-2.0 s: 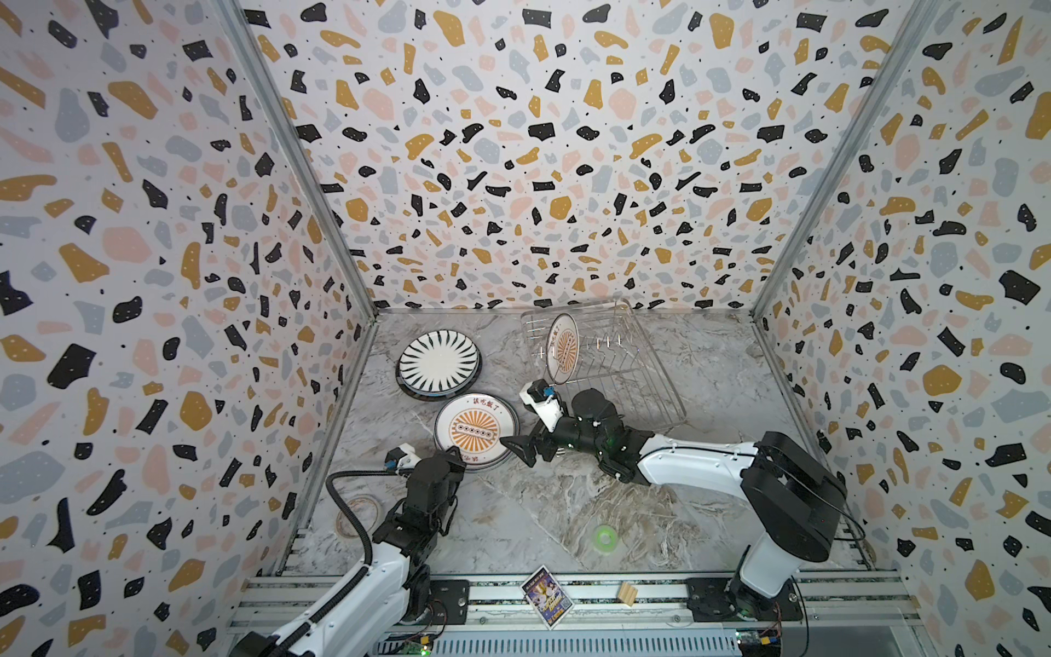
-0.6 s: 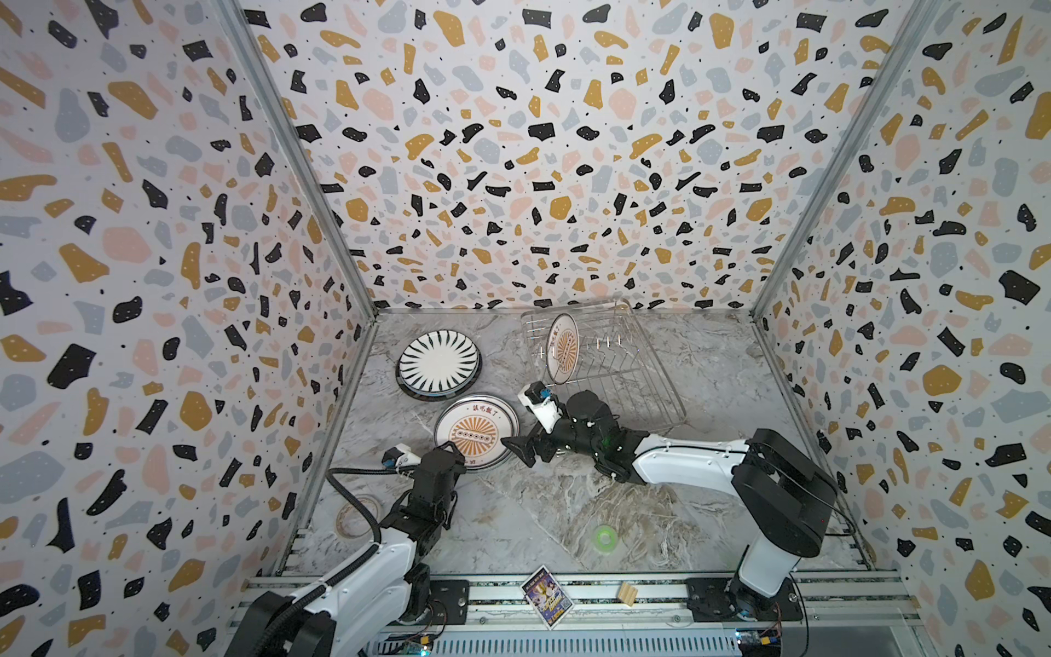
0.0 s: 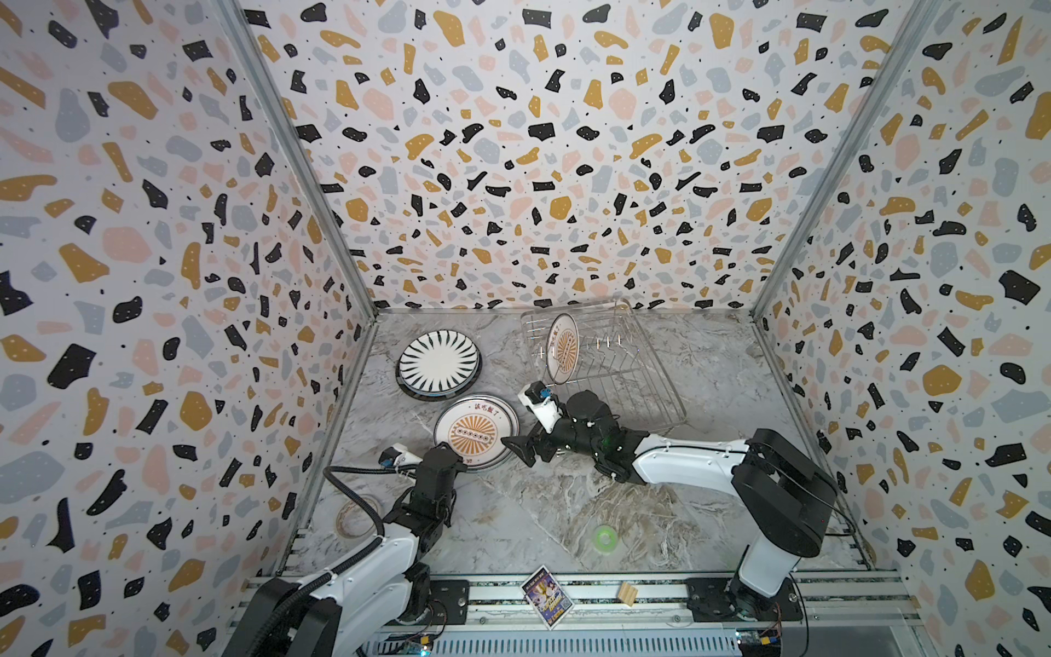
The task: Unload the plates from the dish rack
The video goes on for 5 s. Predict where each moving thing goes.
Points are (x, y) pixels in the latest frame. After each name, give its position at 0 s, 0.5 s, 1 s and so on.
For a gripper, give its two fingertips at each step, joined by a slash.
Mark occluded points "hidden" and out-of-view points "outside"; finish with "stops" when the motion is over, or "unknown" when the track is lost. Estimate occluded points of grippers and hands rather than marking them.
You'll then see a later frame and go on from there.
robot's left gripper: (439, 455)/(444, 445) (435, 455)/(440, 444) (418, 452)/(437, 419) (452, 418)/(479, 405) (497, 411)/(524, 408) (506, 407)/(533, 407) stops
robot's right gripper: (502, 441)/(525, 409) (502, 441)/(526, 409) (503, 437)/(528, 405) (541, 373)/(575, 353) (558, 330)/(594, 323) (569, 334)/(585, 331) (573, 334)/(580, 333) (574, 332)/(577, 332) (574, 328)/(577, 328) (581, 322)/(584, 321) (594, 329)/(597, 328)

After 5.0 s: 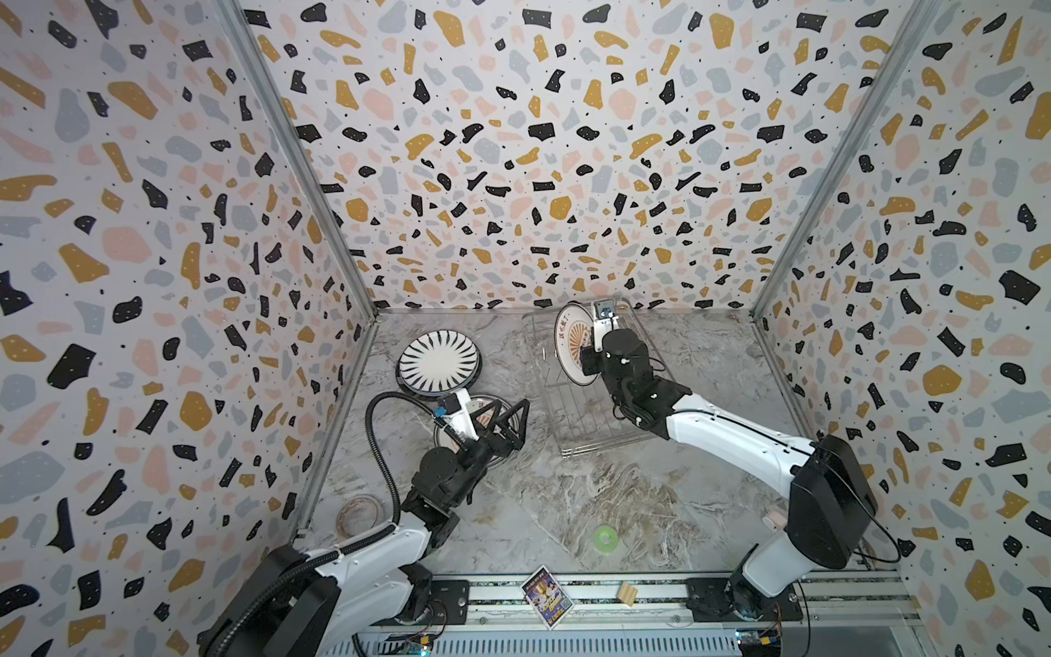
white plate with orange sunburst: (576, 342) (584, 356) (580, 370) (576, 388) (577, 403) (579, 406) (577, 408) (568, 408) (544, 396) (510, 394) (489, 412)
robot's left gripper: (500, 402)/(527, 402) (513, 407)/(538, 411) (526, 408)/(550, 414) (525, 408)/(543, 411) (539, 413)/(545, 414) (548, 415)/(549, 415) (546, 418)/(547, 418) (535, 415)/(537, 415) (510, 408)/(511, 408) (477, 412)/(478, 411) (464, 435)/(465, 434)
robot's right gripper: (594, 329)/(597, 328) (608, 343)/(611, 342) (602, 351)/(604, 350) (598, 370)/(600, 369) (598, 384)/(600, 382) (603, 385)/(604, 384) (599, 386)/(601, 384) (594, 394)/(605, 382) (595, 392)/(618, 374) (563, 420)/(587, 393) (522, 431)/(546, 399)

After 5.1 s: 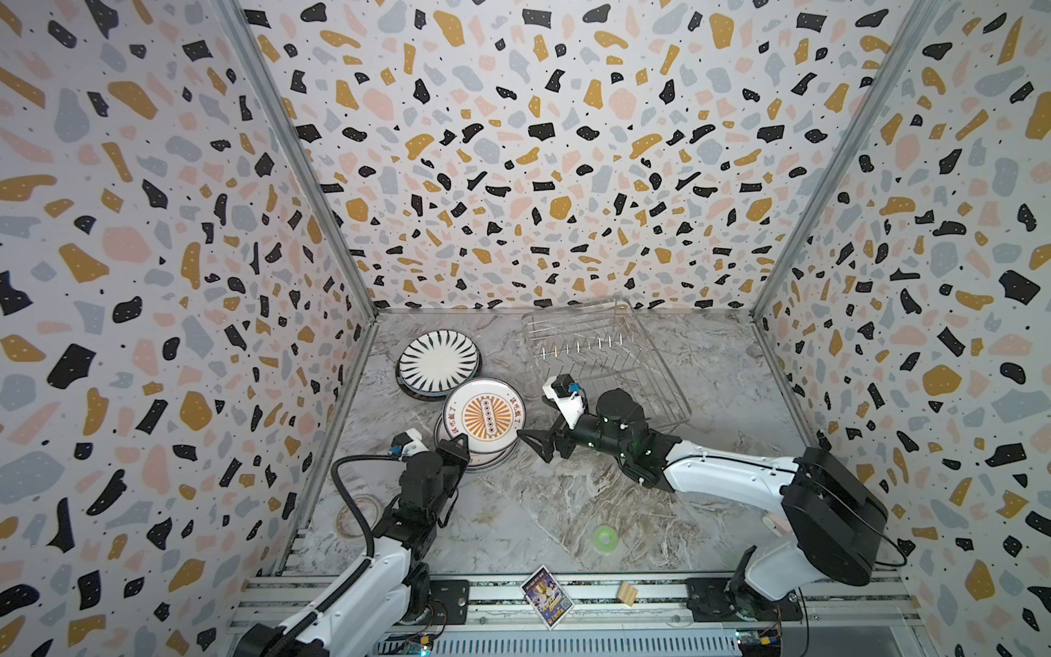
robot's left gripper: (464, 439)/(464, 437) (455, 448)/(456, 447) (453, 459)/(453, 457) (453, 457)/(455, 447) (444, 459)/(451, 436) (446, 458)/(451, 441) (434, 464)/(449, 431) (405, 422)/(431, 394) (356, 429)/(394, 395) (359, 440)/(397, 412) (372, 436)/(408, 415)
robot's right gripper: (517, 433)/(541, 401) (512, 438)/(536, 406) (511, 439)/(536, 408) (512, 436)/(537, 405) (512, 432)/(538, 404) (512, 431)/(538, 404) (527, 434)/(554, 406) (625, 373)/(664, 365) (716, 389)/(761, 402) (710, 405)/(754, 415) (698, 408)/(741, 411)

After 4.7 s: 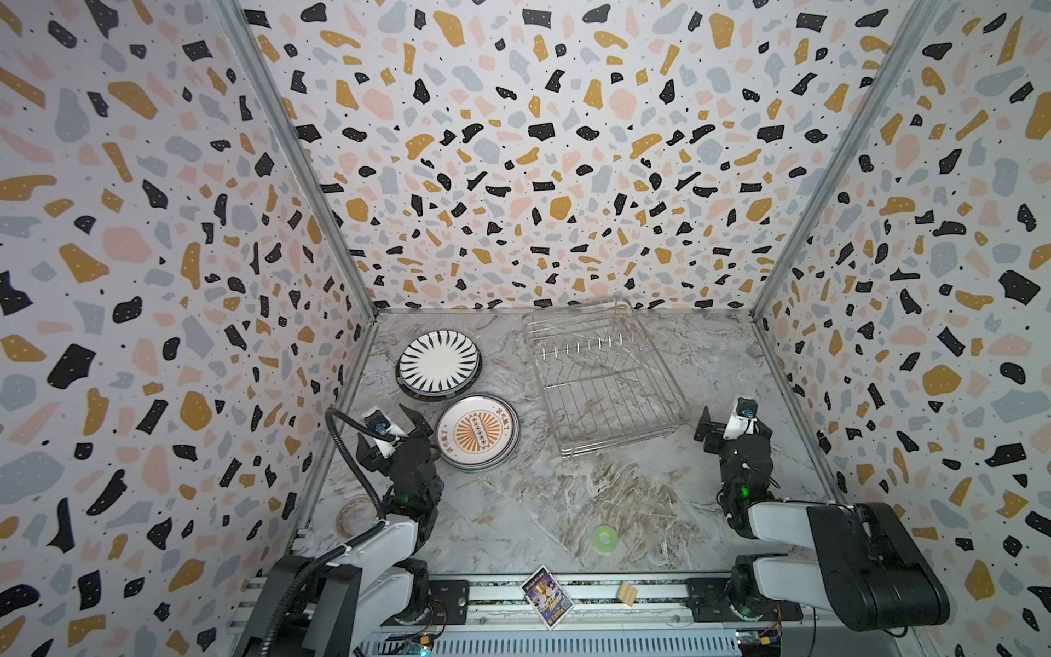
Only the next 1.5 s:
robot's left gripper: (361, 434)/(400, 407) (376, 428)/(418, 407) (382, 420)/(425, 402) (383, 420)/(425, 402)

